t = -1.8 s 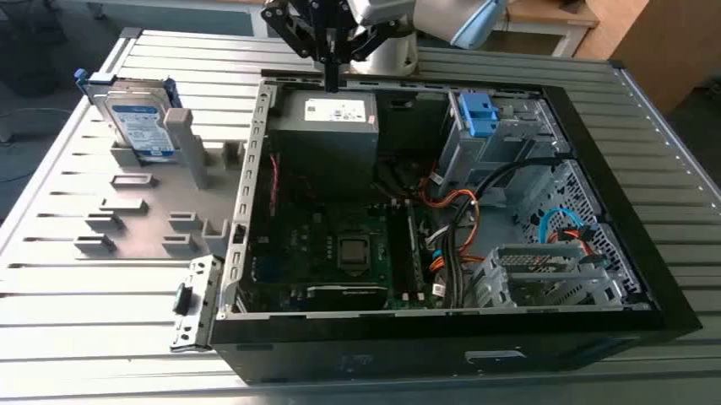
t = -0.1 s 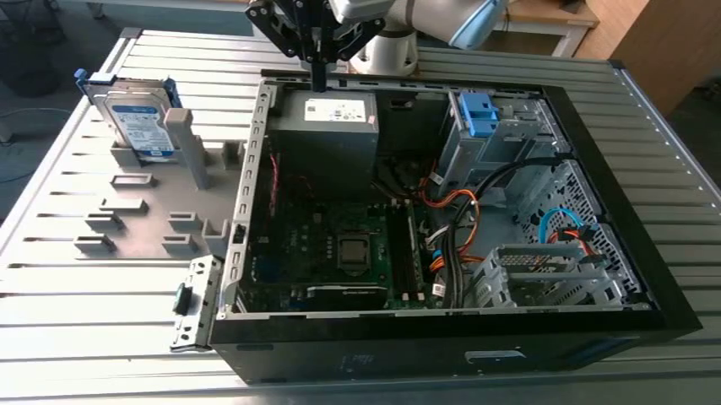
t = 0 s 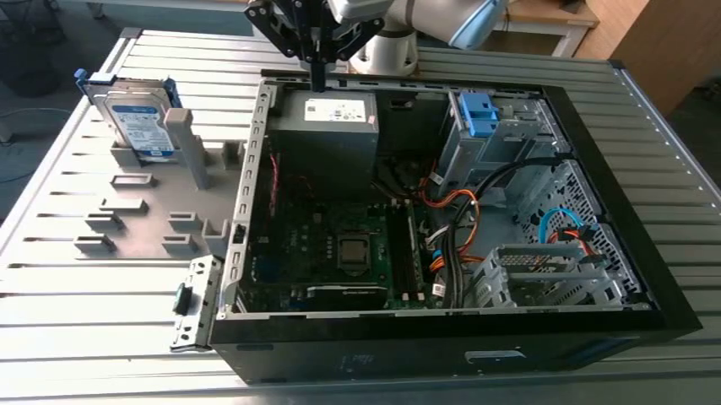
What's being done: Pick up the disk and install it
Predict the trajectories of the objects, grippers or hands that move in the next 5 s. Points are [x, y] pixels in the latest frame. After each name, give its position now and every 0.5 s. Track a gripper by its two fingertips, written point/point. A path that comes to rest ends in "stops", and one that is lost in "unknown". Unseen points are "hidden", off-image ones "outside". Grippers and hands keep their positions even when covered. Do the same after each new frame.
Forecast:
gripper: [320, 88]/[320, 88] [316, 87]/[315, 87] [313, 87]/[312, 87] [309, 87]/[309, 87] [306, 87]/[306, 87] [303, 87]/[302, 87] [299, 87]/[299, 87] [296, 87]/[295, 86] [293, 86]/[292, 86] stops

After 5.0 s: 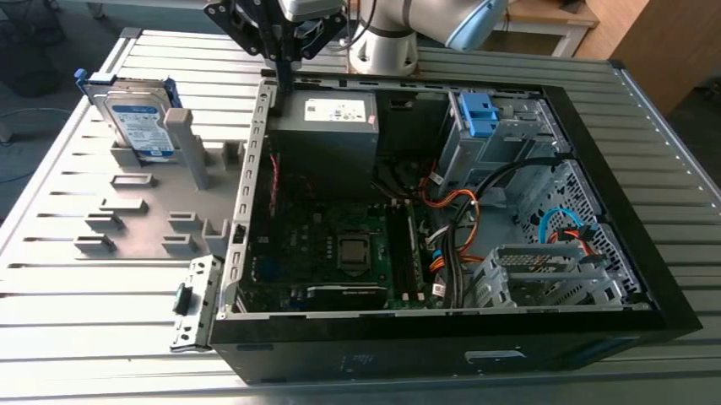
gripper: [289, 86]/[288, 86] [287, 86]/[287, 86] [286, 86]/[285, 86] [284, 86]/[283, 86] [282, 86]/[282, 86] [281, 86]/[280, 86] [279, 86]/[279, 86] [277, 86]/[277, 86] [275, 86]/[274, 86] stops

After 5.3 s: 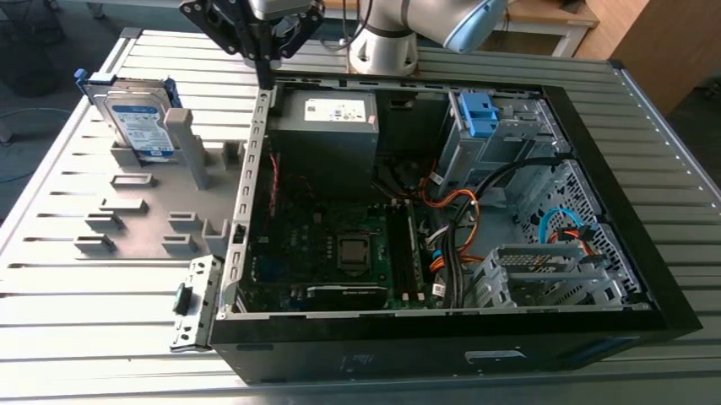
gripper: [270, 85]/[269, 85] [268, 85]/[268, 85] [266, 85]/[266, 85] [265, 85]/[264, 85] [263, 85]/[263, 85] [261, 85]/[261, 85] [259, 85]/[258, 85] [257, 85]/[256, 85] [254, 85]/[254, 85] stops

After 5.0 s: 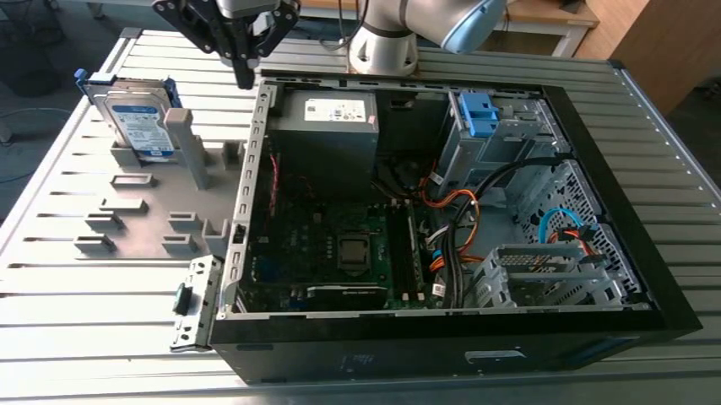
gripper: [249, 84]/[248, 84] [247, 84]/[246, 84] [244, 84]/[244, 84] [242, 84]/[242, 84] [240, 84]/[240, 84] [238, 84]/[238, 84] [236, 84]/[235, 84] [234, 84]/[233, 84] [231, 84]/[231, 84] stops

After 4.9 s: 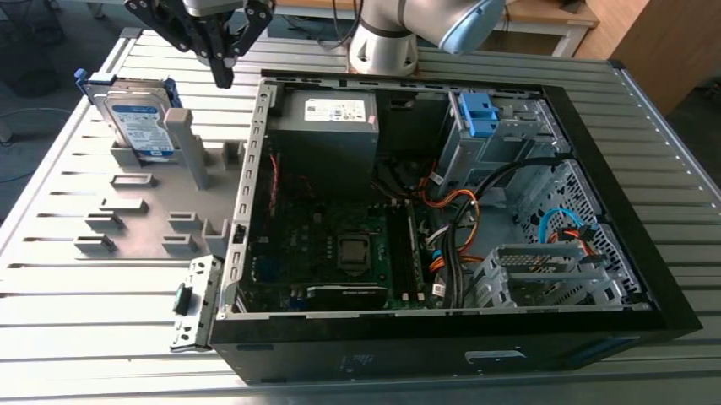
gripper: [228, 83]/[227, 83] [225, 83]/[225, 83] [224, 83]/[223, 83] [221, 83]/[221, 83] [219, 83]/[219, 83] [217, 83]/[216, 83] [214, 83]/[214, 83] [212, 83]/[211, 83] [209, 83]/[209, 83] stops

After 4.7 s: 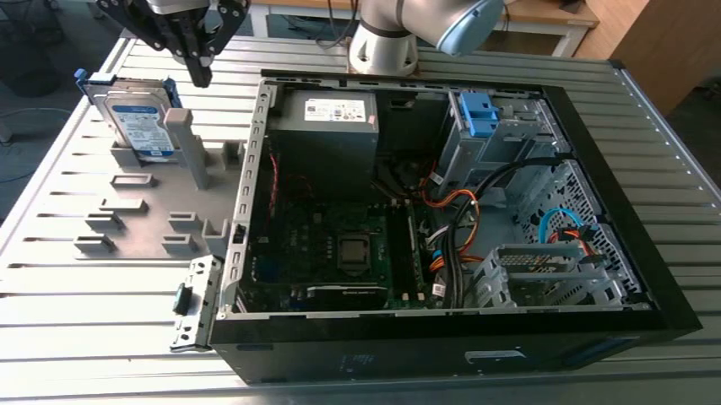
gripper: [206, 82]/[205, 82] [203, 82]/[203, 82] [201, 82]/[200, 82] [198, 82]/[198, 82] [196, 82]/[195, 82] [193, 82]/[192, 82] [191, 82]/[190, 82] [188, 82]/[188, 82] [186, 82]/[186, 82] stops

